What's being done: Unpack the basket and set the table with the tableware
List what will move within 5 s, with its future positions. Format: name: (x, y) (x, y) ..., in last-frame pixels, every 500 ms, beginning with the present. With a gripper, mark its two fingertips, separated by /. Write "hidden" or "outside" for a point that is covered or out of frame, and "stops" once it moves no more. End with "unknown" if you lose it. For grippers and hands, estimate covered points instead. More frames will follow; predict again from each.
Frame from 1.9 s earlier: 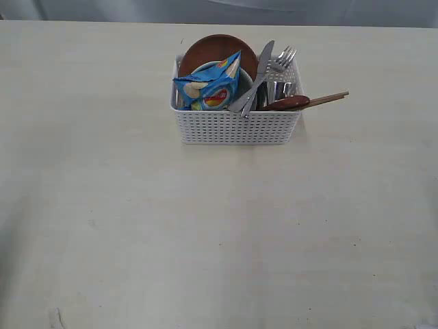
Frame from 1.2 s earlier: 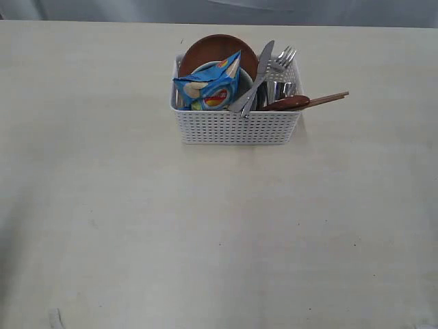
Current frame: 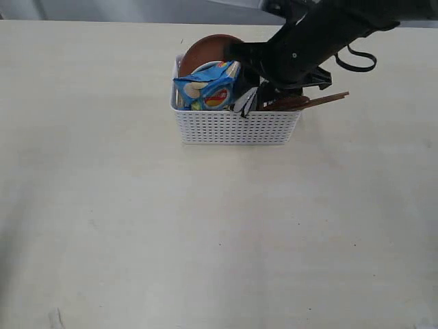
steel table knife: (259, 78) (259, 78) (269, 71) (279, 64) (285, 70) (271, 124) (257, 177) (248, 210) stops
steel fork: (264, 79) (264, 79) (274, 72) (284, 65) (290, 69) (281, 122) (271, 175) (264, 205) (264, 205) (252, 210) (233, 220)
robot's right gripper: (234, 90)/(261, 97) (234, 97)/(258, 104) (242, 97)/(247, 98) (250, 66)/(256, 67) (290, 117)/(297, 117) (271, 228)/(277, 228) (267, 233)/(273, 232) (256, 228)/(282, 224) (254, 207)/(281, 206) (251, 202)/(274, 202) (260, 200)/(264, 200)

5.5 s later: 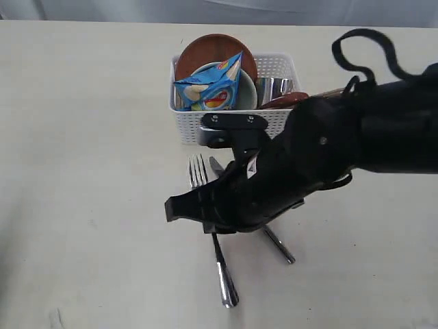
steel table knife: (251, 210) (251, 210) (251, 210) (251, 210) (251, 210) (251, 210) (250, 213) (222, 216) (163, 221) (129, 224) (134, 224)
steel fork: (213, 229) (168, 220) (164, 224) stops
robot's right gripper: (212, 223)/(215, 222) (165, 215)/(169, 215) (161, 217)/(171, 219) (134, 202)/(150, 203) (254, 217)/(268, 210) (234, 216)/(259, 197) (249, 215)/(254, 210) (231, 210)/(238, 206) (146, 219)/(155, 218) (125, 227)/(133, 228) (131, 232)/(139, 233)

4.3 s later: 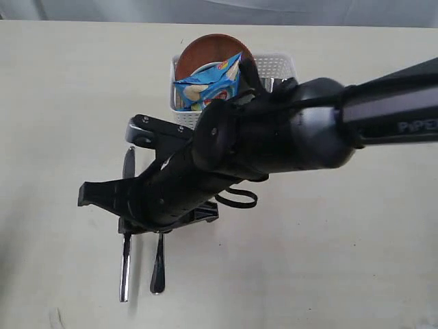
steel table knife: (127, 223) (132, 224) (137, 224) (142, 223) (147, 222) (149, 225) stops
robot's right gripper: (122, 223)/(131, 224) (126, 225)/(134, 227) (134, 231)/(142, 232) (139, 222)/(147, 223) (141, 222)/(149, 223) (133, 224)/(157, 226) (135, 127)/(161, 128) (236, 71)/(276, 65) (196, 74)/(233, 79) (194, 86)/(228, 92) (211, 87)/(211, 87)

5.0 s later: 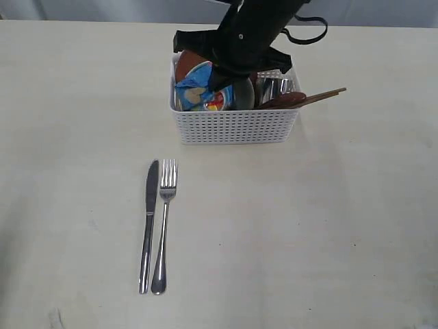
blue chip bag: (205, 90) (302, 103) (398, 117) (429, 125) (416, 130) stops
white perforated basket: (235, 99) (235, 99) (235, 99) (235, 99) (235, 99) (235, 99) (235, 99) (235, 99) (238, 97) (251, 87) (255, 83)
brown wooden spoon: (266, 106) (265, 106) (264, 106) (264, 106) (264, 106) (264, 106) (264, 106) (264, 106) (263, 102) (262, 87) (266, 78)
pale ceramic bowl: (217, 90) (218, 92) (219, 93) (219, 93) (219, 93) (219, 93) (219, 93) (219, 93) (220, 90) (229, 73) (234, 66)
round brown plate: (216, 71) (216, 71) (216, 71) (216, 71) (216, 71) (216, 71) (216, 71) (216, 71) (222, 68) (245, 58) (249, 56)
wooden chopstick: (278, 110) (278, 110) (277, 110) (277, 110) (277, 110) (277, 110) (277, 110) (277, 110) (276, 109) (273, 101) (277, 92)
wooden chopstick: (285, 104) (285, 104) (284, 105) (283, 105) (283, 105) (283, 105) (283, 105) (283, 105) (282, 104) (277, 100) (281, 93)
robot's right gripper: (211, 87)/(211, 87) (237, 26)/(237, 26) (431, 43)/(432, 43) outside (434, 106)/outside (323, 46)/(346, 53) (276, 97)/(298, 81) (281, 113)/(297, 89) (281, 116)/(292, 96) (283, 105)/(286, 98) (286, 96)/(290, 89)

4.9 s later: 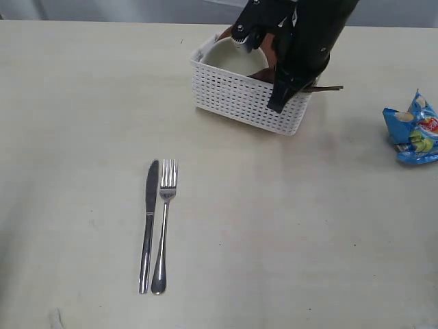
blue chip bag: (416, 130) (416, 130) (416, 130) (416, 130) (416, 130) (416, 130) (416, 130) (416, 131) (415, 135) (410, 137) (408, 137)
white perforated basket: (255, 82) (256, 87) (257, 90) stops
brown wooden spoon: (265, 75) (269, 90) (271, 98) (271, 97) (269, 97) (268, 97) (302, 72) (360, 54) (420, 137) (417, 189) (413, 204)
pale ceramic bowl: (234, 64) (236, 74) (237, 80) stops
wooden chopstick: (276, 90) (281, 99) (284, 105) (284, 105) stops
wooden chopstick: (281, 91) (282, 100) (283, 106) stops
robot's right gripper: (285, 94)/(289, 88) (288, 109)/(292, 102) (284, 115)/(296, 94) (285, 98)/(297, 78) (275, 108)/(288, 89) (280, 97)/(281, 95) (307, 53)/(309, 50) (417, 33)/(420, 31) outside outside outside

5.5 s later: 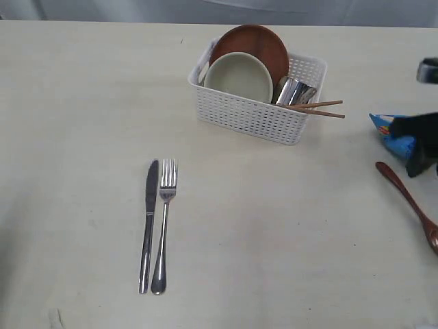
pale ceramic bowl: (238, 82) (238, 82) (238, 82) (233, 70) (231, 54) (232, 38) (216, 24) (228, 15) (258, 49) (279, 149) (294, 215)
round brown plate: (248, 62) (248, 62) (248, 62) (242, 70) (238, 76) stops
wooden chopstick: (281, 106) (281, 106) (281, 106) (279, 103) (281, 99) (283, 95) (281, 98) (276, 113) (276, 113) hidden (276, 113)
wooden chopstick: (281, 108) (281, 108) (281, 108) (277, 114) (273, 117) (268, 117) (266, 117) (265, 117) (265, 117) hidden (265, 117)
robot's right gripper: (412, 179)/outside (262, 51)/(287, 49) (245, 77)/(267, 71) (256, 77)/(258, 76) (261, 42)/(263, 41) (262, 25)/(265, 24) (240, 11)/(242, 9) outside (286, 14)/(289, 13) (313, 141)/(316, 140) (326, 206)/(329, 205)

